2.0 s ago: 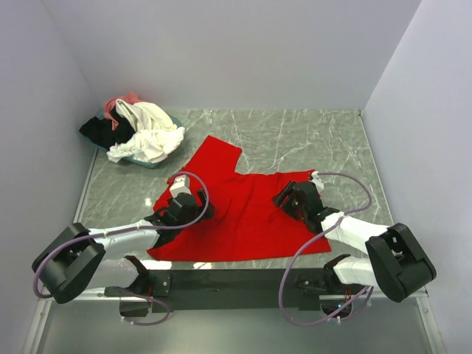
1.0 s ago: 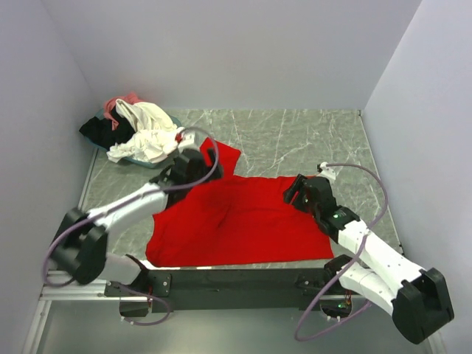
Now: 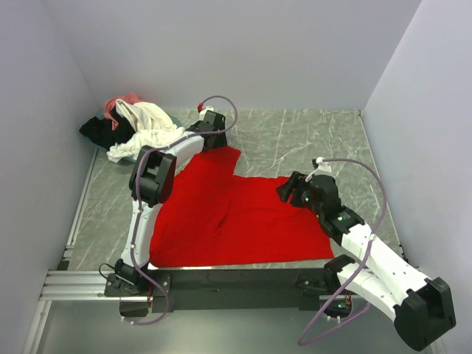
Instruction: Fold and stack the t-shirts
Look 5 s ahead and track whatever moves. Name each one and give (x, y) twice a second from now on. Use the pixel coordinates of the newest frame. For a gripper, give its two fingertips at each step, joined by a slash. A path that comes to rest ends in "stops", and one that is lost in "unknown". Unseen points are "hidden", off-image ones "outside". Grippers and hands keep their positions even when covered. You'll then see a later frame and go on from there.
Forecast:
robot's left gripper: (204, 147)/(221, 144) (206, 143)/(216, 142) (210, 142)/(210, 142) (212, 148)/(212, 148) (210, 150)/(210, 150) (209, 154)/(209, 154) (202, 155)/(202, 155) (202, 154)/(202, 154) (200, 154)/(200, 154) (190, 155)/(190, 155) (178, 172)/(178, 172)
robot's right gripper: (278, 188)/(291, 191) (274, 191)/(288, 194) (272, 191)/(285, 194) (275, 193)/(289, 196) (303, 178)/(316, 185) (331, 167)/(343, 177) (321, 174)/(330, 182) (317, 171)/(325, 178) (321, 176)/(321, 176) (324, 176)/(324, 176) (326, 182)/(326, 182)

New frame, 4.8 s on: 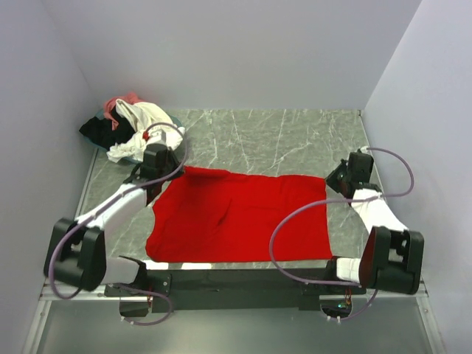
red t-shirt: (238, 217) (240, 221) (238, 226) (238, 228) (238, 229) (238, 229) (237, 229) (237, 226) (237, 217) (237, 210) (237, 209)
robot's left gripper: (182, 166)/(182, 166) (169, 184)/(169, 184) (162, 194)/(162, 194) (161, 197)/(161, 197) (162, 202)/(162, 202) (153, 204)/(159, 197) (161, 200)/(171, 192) (185, 214)/(198, 207) (197, 200)/(211, 193) (191, 190)/(205, 183) (191, 187)/(206, 181)
robot's right gripper: (326, 179)/(326, 179) (329, 185)/(329, 185) (328, 195)/(328, 195) (329, 197)/(329, 197) (330, 196)/(330, 196) (332, 195)/(337, 199) (325, 193)/(332, 198) (292, 206)/(299, 210) (278, 194)/(284, 198) (286, 187)/(292, 191) (300, 191)/(307, 195)

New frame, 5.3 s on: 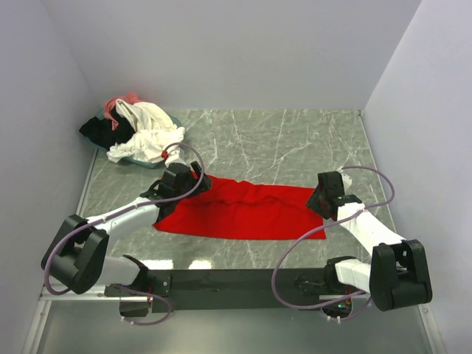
robot's left gripper: (195, 186)/(211, 180) (194, 185)/(210, 179) (192, 186)/(208, 180) (191, 185)/(207, 180) (190, 186)/(207, 181) (180, 189)/(198, 182) (174, 193)/(192, 187) (180, 191)/(196, 186) (184, 187)/(201, 183) (192, 189)/(198, 188) (194, 193)/(194, 193)
robot's right gripper: (309, 205)/(317, 210) (311, 208)/(319, 213) (315, 211)/(315, 211) (319, 209)/(319, 209) (323, 214)/(323, 214) (318, 201)/(329, 209) (296, 194)/(307, 199) (277, 201)/(288, 204) (271, 206)/(282, 208) (268, 208)/(279, 210) (265, 205)/(276, 207)

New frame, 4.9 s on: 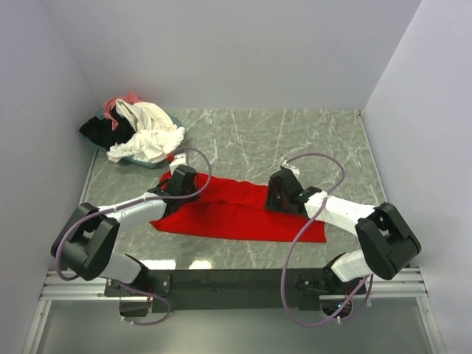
robot's left gripper: (194, 192)/(194, 192) (189, 207)/(189, 207) (183, 214)/(194, 211) (180, 204)/(193, 200) (187, 200)/(187, 200) (183, 208)/(185, 208) (178, 214)/(187, 211) (180, 207)/(192, 204) (182, 209)/(192, 206) (188, 206)/(188, 206) (197, 218)/(197, 218)

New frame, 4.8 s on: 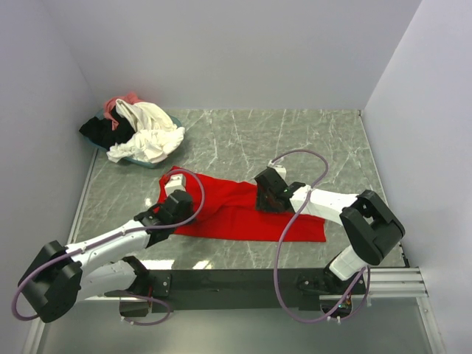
red t-shirt: (237, 209) (237, 209) (237, 209) (237, 209) (237, 209) (237, 209) (238, 207) (239, 204) (243, 200) (246, 198) (246, 199)
robot's left gripper: (193, 212)/(193, 212) (200, 222)/(203, 222) (192, 224)/(202, 222) (191, 215)/(206, 213) (181, 226)/(194, 222) (180, 228)/(195, 223) (178, 193)/(195, 186) (184, 186)/(200, 181) (198, 165)/(212, 160) (214, 151)/(228, 147) (230, 142)/(245, 139)
robot's right gripper: (258, 207)/(269, 208) (258, 206)/(268, 207) (258, 206)/(269, 207) (258, 207)/(269, 208) (257, 207)/(268, 208) (258, 206)/(269, 207) (247, 186)/(258, 186) (236, 186)/(246, 185) (244, 194)/(255, 193) (245, 197)/(256, 197) (251, 196)/(263, 196)

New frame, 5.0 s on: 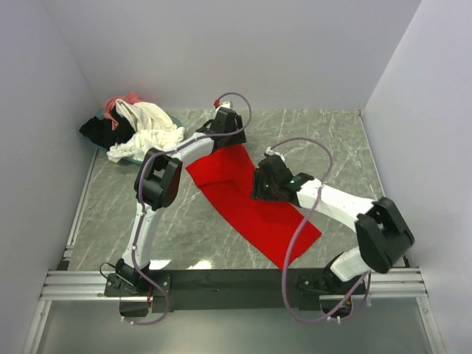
red t-shirt: (246, 199) (247, 199) (248, 198) (246, 191) (242, 189) (239, 187) stops
robot's left gripper: (230, 142)/(245, 139) (220, 150)/(235, 148) (221, 162)/(236, 160) (232, 151)/(246, 150) (245, 147)/(258, 147) (249, 146)/(262, 146) (246, 147)/(259, 147) (237, 145)/(250, 144) (237, 131)/(252, 130) (223, 200)/(239, 200) (207, 223)/(221, 221)
robot's right gripper: (251, 196)/(263, 196) (272, 215)/(284, 216) (275, 224)/(286, 225) (259, 229)/(270, 230) (233, 231)/(244, 231) (230, 231)/(241, 230) (238, 237)/(249, 237) (247, 239)/(258, 239) (250, 229)/(262, 229) (257, 243)/(270, 242) (253, 251)/(266, 250)

